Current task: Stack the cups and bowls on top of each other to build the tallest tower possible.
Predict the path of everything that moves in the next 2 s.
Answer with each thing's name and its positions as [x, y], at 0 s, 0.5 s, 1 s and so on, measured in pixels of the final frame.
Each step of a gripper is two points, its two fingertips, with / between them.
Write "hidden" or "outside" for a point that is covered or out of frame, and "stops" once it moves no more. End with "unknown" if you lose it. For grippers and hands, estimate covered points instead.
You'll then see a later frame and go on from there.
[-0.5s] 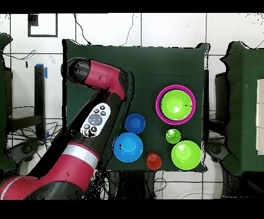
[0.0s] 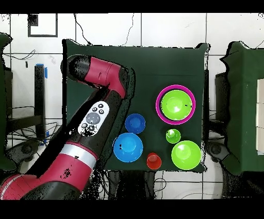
robot gripper: [83, 111]/[99, 114] [78, 105]/[94, 110] [68, 111]/[84, 116] [60, 116]/[76, 120] [54, 119]/[70, 125]

